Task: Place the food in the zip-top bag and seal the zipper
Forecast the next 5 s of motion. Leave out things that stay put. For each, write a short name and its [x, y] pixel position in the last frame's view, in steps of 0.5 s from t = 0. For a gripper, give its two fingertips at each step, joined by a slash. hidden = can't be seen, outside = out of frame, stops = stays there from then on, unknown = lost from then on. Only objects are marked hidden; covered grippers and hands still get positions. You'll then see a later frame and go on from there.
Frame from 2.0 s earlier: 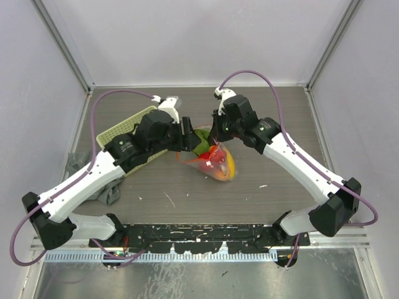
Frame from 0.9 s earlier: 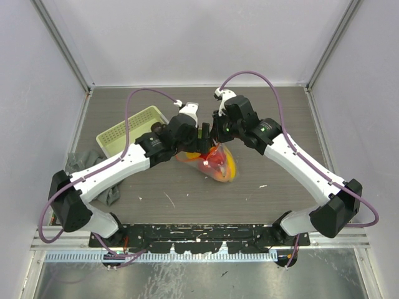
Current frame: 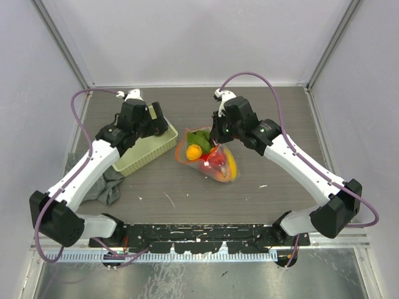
orange fruit: [194, 152] [195, 152] [195, 153] [195, 153] [196, 153] [197, 155] [198, 156] [198, 156] [196, 159] stops
dark purple plum: [158, 129] [158, 129] [158, 129] [156, 130] [151, 130] [155, 130] [169, 135] [187, 145] [202, 148] [207, 151] [207, 151]
red pepper: [217, 157] [217, 157] [218, 157] [218, 157] [219, 158] [220, 160] [221, 161] [220, 162] [219, 164] stops
robot's left gripper: [144, 129]/[166, 123] [143, 139]/[161, 128] [147, 133]/[162, 122] [151, 133]/[160, 127] [146, 134]/[155, 127] [147, 133]/[157, 127] [161, 137]/[172, 133] [182, 146]/[193, 146] [195, 149]/[208, 149] [193, 147]/[212, 147] [175, 147]/[195, 146]

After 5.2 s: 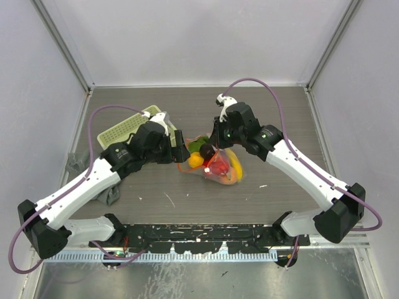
clear zip-top bag with orange zipper: [211, 160] [211, 160] [209, 159] [201, 157] [195, 156] [193, 154] [191, 153] [191, 153] [192, 155] [193, 158] [195, 160]
orange fruit: [196, 160] [195, 160] [195, 158] [187, 158] [183, 158] [182, 158] [181, 158] [181, 158] [181, 160] [181, 164] [181, 166]
dark purple plum: [207, 151] [207, 151] [206, 149] [197, 148] [191, 147] [189, 147] [186, 146] [185, 146] [184, 149] [183, 152] [183, 154]
green leafy vegetable: [199, 146] [198, 146] [196, 145] [184, 147] [177, 148] [175, 149] [173, 149] [173, 149] [172, 152] [171, 157] [171, 159]
yellow banana: [236, 164] [235, 164] [232, 166] [222, 169] [215, 171] [212, 170] hidden hidden hidden [218, 171] [220, 172]
red apple: [213, 169] [212, 168] [210, 167] [202, 169] [197, 170] [196, 169] [195, 168] [195, 168] [196, 168] [198, 169] [200, 169]
orange-pink peach: [229, 176] [228, 176] [224, 177] [217, 178] [213, 177] [211, 176] [211, 174] [211, 174] [213, 174] [215, 173] [217, 173]
red pepper: [219, 166] [218, 166] [220, 165] [214, 161] [210, 159] [209, 158] stops
robot's left gripper: [169, 155]/[189, 153] [174, 162]/[186, 160] [181, 159]/[182, 159] [175, 158]/[176, 158] [174, 158]/[175, 157] [174, 157]/[175, 156] [174, 156]/[175, 156] [174, 156]/[174, 156] [172, 156]/[174, 156] [162, 141]/[173, 140] [174, 138]/[189, 143]
robot's right gripper: [210, 141]/[210, 141] [210, 141]/[210, 141] [209, 141]/[210, 141] [210, 139]/[219, 134] [215, 167]/[221, 155] [209, 169]/[213, 158] [211, 160]/[217, 150] [206, 162]/[212, 153] [209, 153]/[209, 153] [210, 152]/[210, 152] [209, 150]/[209, 150]

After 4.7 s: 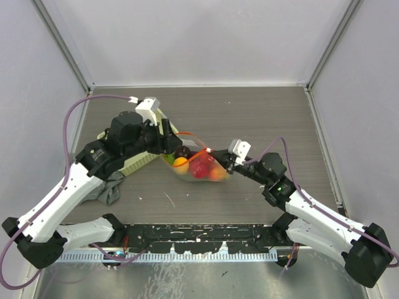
orange fruit: [181, 166] [182, 167] [182, 168] [183, 168] [183, 168] [182, 169] [181, 171] stops
dark purple plum: [183, 153] [183, 154] hidden hidden hidden hidden hidden hidden hidden hidden [180, 161]
green leafy vegetable: [171, 158] [172, 159] [173, 161] [179, 165] [182, 169] [184, 171] [185, 173] stops
robot's left gripper: [168, 139]/[181, 141] [181, 140]/[194, 146] [191, 151]/[201, 157] [199, 156]/[200, 156] [199, 156]/[200, 156] [198, 156]/[199, 157] [198, 156]/[199, 156] [198, 158]/[199, 158] [198, 159]/[199, 159] [192, 153]/[197, 157] [189, 139]/[198, 148]
robot's right gripper: [209, 151]/[209, 151] [209, 149]/[209, 149] [207, 149]/[207, 149] [205, 149]/[207, 145] [205, 153]/[210, 142] [205, 155]/[209, 143] [207, 150]/[212, 138] [202, 157]/[205, 143] [201, 156]/[201, 149] [203, 151]/[203, 151] [203, 150]/[203, 150]

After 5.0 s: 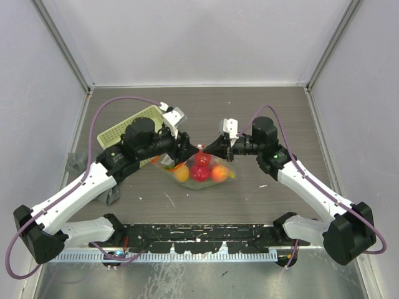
green leafy vegetable: [187, 176] [187, 176] [188, 176] [193, 176] [194, 176] [195, 175] [195, 176] [192, 177] stops
robot's left gripper: [189, 139]/[198, 148] [198, 140]/[204, 151] [201, 145]/[203, 148] [196, 148]/[197, 149] [200, 141]/[205, 151] [207, 144]/[208, 148] [208, 146]/[209, 148] [202, 149]/[202, 150] [199, 149]/[200, 150] [198, 148]/[199, 149] [197, 150]/[197, 151]
robot's right gripper: [203, 150]/[203, 150] [203, 150]/[203, 150] [203, 151]/[203, 151] [209, 147]/[209, 147] [209, 150]/[209, 150] [209, 149]/[209, 149] [209, 149]/[209, 149] [209, 149]/[209, 149] [205, 152]/[205, 144] [200, 148]/[200, 148] [209, 143]/[209, 143]

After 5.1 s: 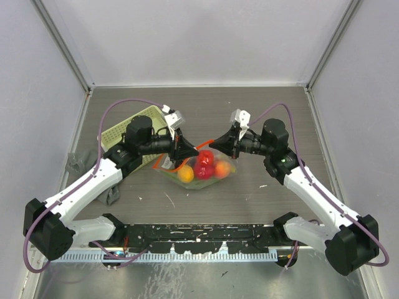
clear zip-top bag with orange zipper: [197, 166] [201, 164] [211, 162] [210, 162] [210, 166] [209, 169] [207, 171] [211, 170] [213, 163] [224, 138] [216, 141]
orange fruit: [186, 174] [191, 170] [199, 166] [203, 166] [206, 168] [205, 170] [201, 171] [208, 169] [209, 160] [218, 136] [214, 146]
dark purple plum: [181, 162] [186, 160] [194, 159] [196, 160] [198, 162] [197, 163] [193, 164] [199, 162] [200, 153] [212, 128] hidden
green leafy vegetable: [191, 178] [193, 177] [197, 174] [195, 174] [196, 176] [194, 176] [190, 176] [197, 176] [200, 169] [211, 142] [205, 144]
red apple: [204, 171] [208, 169] [215, 167] [217, 166] [220, 167] [218, 170] [215, 173] [222, 172] [223, 164] [231, 144] [226, 148]
orange-pink peach: [222, 169] [224, 171] [229, 172] [228, 172] [229, 173] [228, 175] [224, 179] [229, 179] [231, 173] [239, 155] hidden
red pepper: [206, 158] [215, 157] [229, 158] [229, 158] [230, 160] [229, 163] [227, 166] [233, 166] [234, 159] [244, 145] hidden
robot's left gripper: [197, 150]/[197, 151] [197, 150]/[197, 151] [195, 151]/[196, 151] [196, 153]/[196, 154] [202, 156]/[202, 157] [204, 156]/[204, 157] [198, 157]/[199, 158] [185, 156]/[186, 157] [179, 150]/[182, 153] [128, 131]/[153, 140] [116, 130]/[142, 132]
robot's right gripper: [211, 143]/[211, 143] [224, 141]/[224, 141] [239, 141]/[239, 141] [240, 147]/[244, 144] [225, 148]/[233, 136] [212, 159]/[214, 147] [212, 156]/[212, 156] [219, 154]/[219, 154] [218, 146]/[218, 146] [229, 124]/[229, 124] [224, 131]/[224, 131]

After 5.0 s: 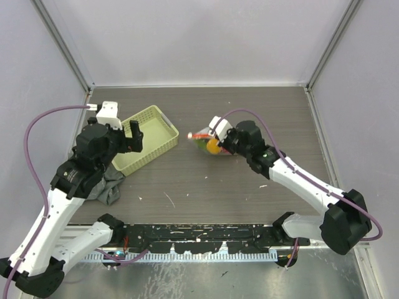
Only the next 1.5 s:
clear zip-top bag with orange zipper: [216, 141] [217, 162] [217, 167] [217, 167]
orange fruit: [214, 146] [207, 169] [205, 173] [205, 173]
green leafy vegetable: [204, 144] [203, 156] stops
red apple: [226, 148] [223, 165] [222, 168] [222, 168]
robot's left gripper: [115, 130]/[142, 132] [98, 143]/[125, 143] [89, 156]/[115, 153] [85, 161]/[111, 155]
robot's right gripper: [221, 138]/[221, 138] [207, 170]/[209, 167] [225, 152]/[247, 142] [269, 149]/[292, 155]

